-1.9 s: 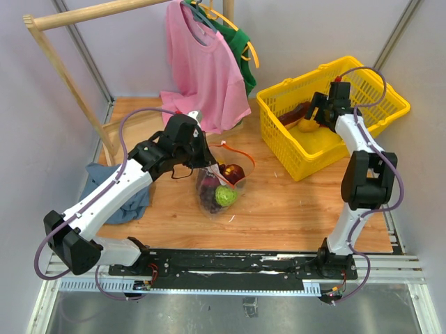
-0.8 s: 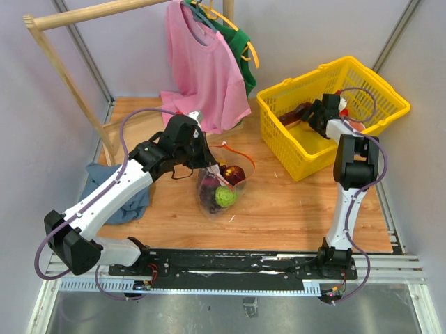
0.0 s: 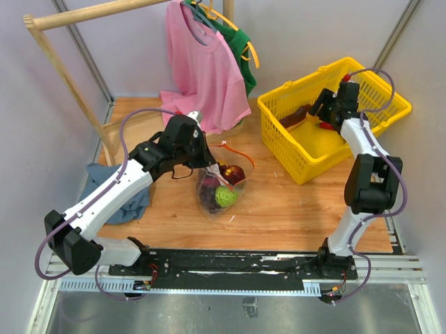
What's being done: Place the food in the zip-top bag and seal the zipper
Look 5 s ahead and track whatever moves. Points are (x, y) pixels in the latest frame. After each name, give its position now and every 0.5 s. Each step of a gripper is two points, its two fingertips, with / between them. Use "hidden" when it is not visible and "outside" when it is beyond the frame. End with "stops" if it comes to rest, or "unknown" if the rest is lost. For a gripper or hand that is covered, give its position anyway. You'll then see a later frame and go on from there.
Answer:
clear zip-top bag with orange zipper: (223, 180) (223, 180) (223, 180) (223, 180) (223, 180) (223, 180) (225, 178) (228, 176) (233, 169) stops
round orange-yellow fruit: (323, 110) (302, 109) (265, 133) (239, 153) (225, 165) (225, 164) (218, 157) (213, 160) stops
bumpy green fruit: (226, 196) (226, 196) (226, 196) (226, 197) (226, 197) (226, 197) (230, 197) (236, 194) (249, 182) (250, 179) (251, 177)
dark purple grapes: (210, 200) (210, 200) (210, 200) (209, 200) (209, 200) (209, 200) (224, 180) (227, 174) (232, 166) stops
robot's left gripper: (214, 161)/(214, 161) (215, 160)/(215, 160) (213, 161)/(213, 161) (213, 162)/(213, 162) (213, 163)/(213, 163) (213, 163)/(213, 163) (211, 167)/(211, 167) (216, 174)/(216, 174) (202, 168)/(212, 168) (183, 149)/(195, 149) (202, 155)/(213, 154)
robot's right gripper: (311, 111)/(324, 118) (296, 102)/(313, 103) (244, 144)/(258, 134) (222, 164)/(233, 151) (226, 166)/(244, 148) (242, 165)/(256, 156) (241, 157)/(241, 156) (242, 149)/(242, 148) (236, 141)/(236, 141) (234, 141)/(234, 141) (231, 143)/(232, 143)

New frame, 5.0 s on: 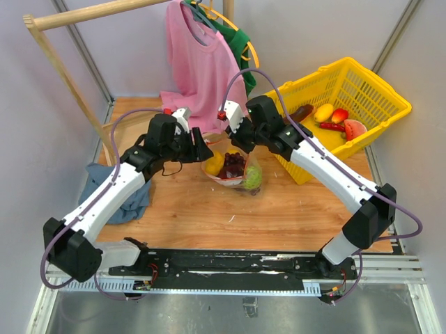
clear zip-top bag with orange zipper: (232, 167) (228, 167) (223, 167) (223, 168) (225, 167) (228, 166) (234, 167) (234, 167) (234, 167) (235, 168) (224, 173)
round orange-yellow fruit: (214, 163) (210, 164) (205, 165) (204, 167) (208, 164) (214, 160) (220, 165) (221, 166) (221, 166) (221, 167) (208, 176)
bumpy green fruit: (251, 177) (247, 176) (242, 174) (242, 175) (245, 173) (249, 172) (256, 172) (256, 173) (256, 173) (256, 173) (243, 174)
dark purple grapes: (233, 163) (229, 163) (224, 164) (221, 164) (224, 162) (230, 162) (235, 162) (236, 162) (236, 162) (236, 163) (221, 173)
robot's left gripper: (201, 154)/(212, 153) (205, 153)/(205, 153) (197, 155)/(197, 155) (197, 158)/(197, 158) (186, 154)/(193, 151) (172, 148)/(188, 150) (180, 143)/(194, 152) (198, 149)/(204, 162) (204, 149)/(207, 159) (204, 154)/(205, 158) (198, 162)/(199, 162)
robot's right gripper: (232, 143)/(232, 143) (229, 150)/(238, 136) (244, 179)/(256, 155) (235, 173)/(243, 152) (246, 162)/(246, 161) (255, 159)/(255, 158) (259, 158)/(259, 158) (260, 159)/(260, 159) (260, 159)/(260, 159) (261, 159)/(261, 159) (260, 164)/(262, 154)

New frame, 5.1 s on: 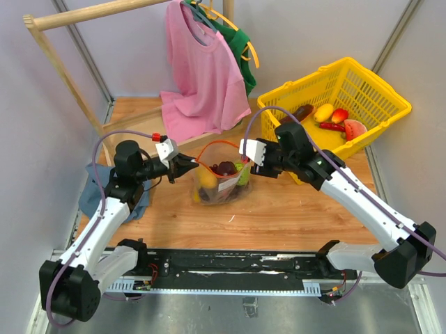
clear zip-top bag with orange zipper: (222, 174) (220, 177) (217, 183) (216, 187) (219, 191) (219, 189) (220, 190) (220, 190) (220, 190) (220, 191) (222, 186)
round orange-yellow fruit: (206, 177) (206, 177) (207, 183) (208, 184) (214, 185) (214, 183) (213, 186) (212, 186) (211, 187) (212, 187) (211, 181)
dark purple grapes: (219, 175) (217, 177) (217, 186) (215, 193) (218, 198) (217, 196) (215, 198) (215, 199) (215, 200) (214, 200) (211, 195)
smooth yellow-orange mango: (199, 194) (199, 195) (197, 200) (198, 205) (201, 206) (200, 203) (199, 204) (199, 205) (198, 205) (197, 204) (196, 195)
robot's left gripper: (198, 163)/(198, 163) (195, 165)/(196, 166) (197, 171)/(197, 172) (197, 176)/(197, 177) (196, 169)/(201, 182) (202, 170)/(205, 179) (204, 177)/(204, 177) (204, 178)/(204, 178) (204, 178)/(204, 178) (203, 177)/(203, 177) (200, 169)/(200, 169)
robot's right gripper: (258, 167)/(261, 152) (224, 179)/(223, 150) (201, 181)/(197, 154) (201, 177)/(199, 171) (212, 176)/(212, 176) (211, 173)/(211, 173) (206, 177)/(205, 168) (198, 176)/(196, 167) (197, 178)/(197, 176) (204, 175)/(204, 173) (220, 168)/(220, 167)

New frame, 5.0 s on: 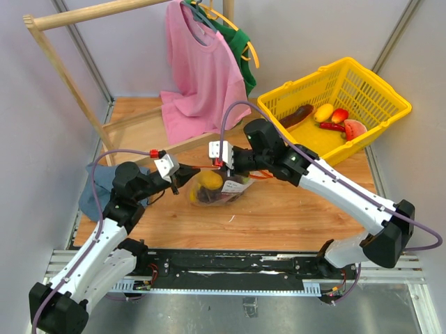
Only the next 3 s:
clear zip-top bag with orange zipper: (222, 185) (221, 179) (222, 176) (224, 153) (225, 166) (227, 192) (227, 193)
round orange-yellow fruit: (210, 180) (205, 171) (207, 167) (210, 146) (208, 171) (211, 201) (211, 203)
bumpy green fruit: (241, 178) (239, 182) (242, 177) (244, 152) (241, 160) (245, 185) (245, 186)
dark purple grapes: (210, 194) (206, 189) (208, 185) (210, 163) (219, 159) (226, 192) (226, 194)
smooth yellow-orange mango: (196, 194) (200, 182) (202, 178) (205, 155) (208, 158) (209, 172) (210, 173)
robot's left gripper: (199, 168)/(199, 168) (190, 157)/(190, 157) (187, 155)/(187, 155) (191, 136)/(191, 136) (188, 162)/(194, 164) (150, 158)/(171, 159) (118, 170)/(141, 164)
robot's right gripper: (220, 168)/(220, 166) (240, 169)/(240, 167) (263, 161)/(264, 160) (265, 135)/(266, 133) (261, 175)/(262, 174) (276, 167)/(299, 149) (319, 166)/(352, 162)

